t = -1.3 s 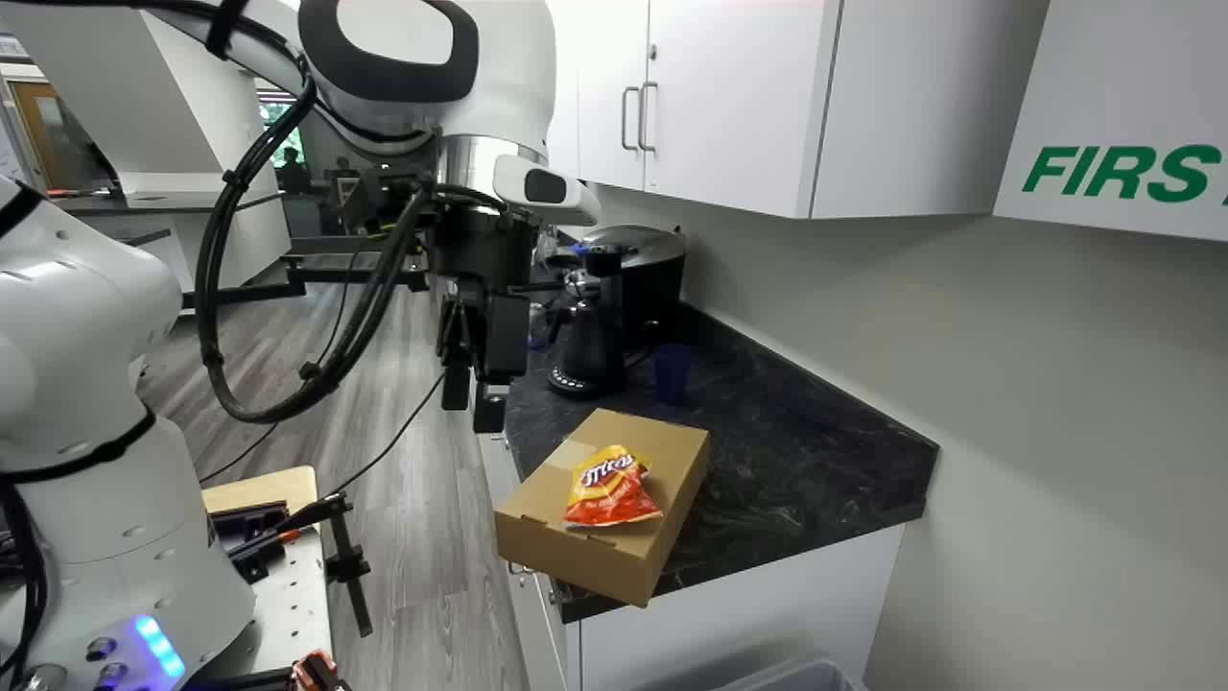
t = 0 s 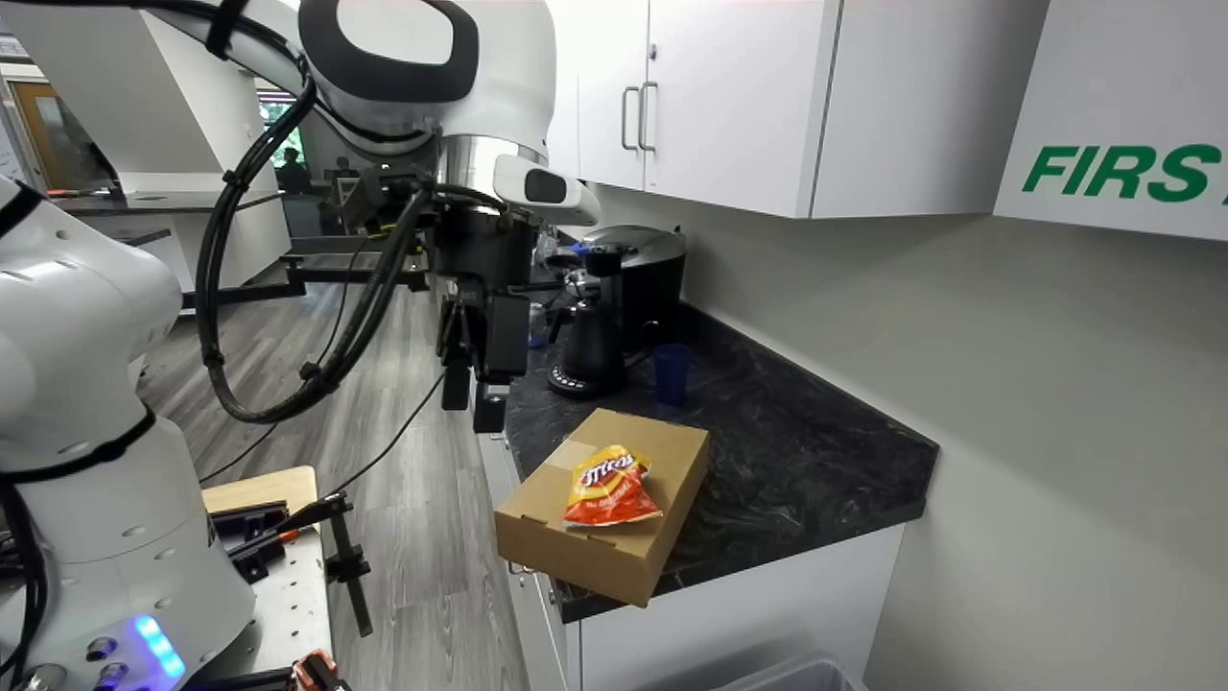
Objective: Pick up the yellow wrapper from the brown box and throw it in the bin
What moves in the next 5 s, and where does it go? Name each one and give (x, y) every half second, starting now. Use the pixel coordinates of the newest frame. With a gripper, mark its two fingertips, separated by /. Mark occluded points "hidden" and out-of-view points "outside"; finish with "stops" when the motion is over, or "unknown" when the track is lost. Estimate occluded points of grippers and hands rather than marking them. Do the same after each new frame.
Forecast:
gripper: (487, 431)/(457, 410) (488, 431)/(457, 410) (501, 410)/(461, 387) (535, 391)/(489, 371) (567, 409)/(519, 390) (589, 442)/(542, 424) (628, 446)/(580, 433) (654, 456)/(602, 445) (656, 477)/(601, 464) (650, 487)/(599, 474) (642, 493)/(618, 487)

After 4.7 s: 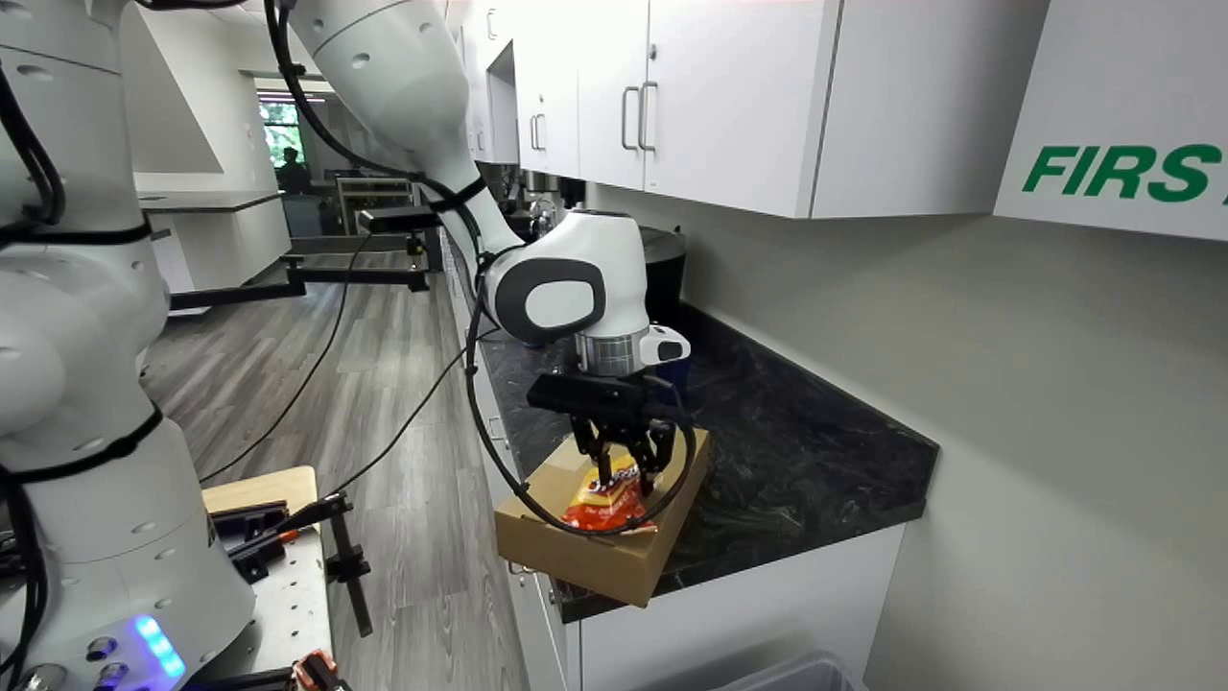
yellow and red Fritos wrapper: (610, 491) (614, 491) (629, 456) (646, 419) (699, 413) (810, 506) (822, 577) (800, 605) hidden hidden hidden
gripper: (646, 492)/(607, 482) (636, 492)/(626, 489) (613, 483)/(612, 482) (629, 399)/(628, 399) (715, 391)/(713, 391) (890, 498)/(886, 496) (845, 567)/(842, 565) (847, 566)/(840, 562) (886, 579)/(822, 549) (918, 585)/(803, 532) (960, 582)/(827, 524)

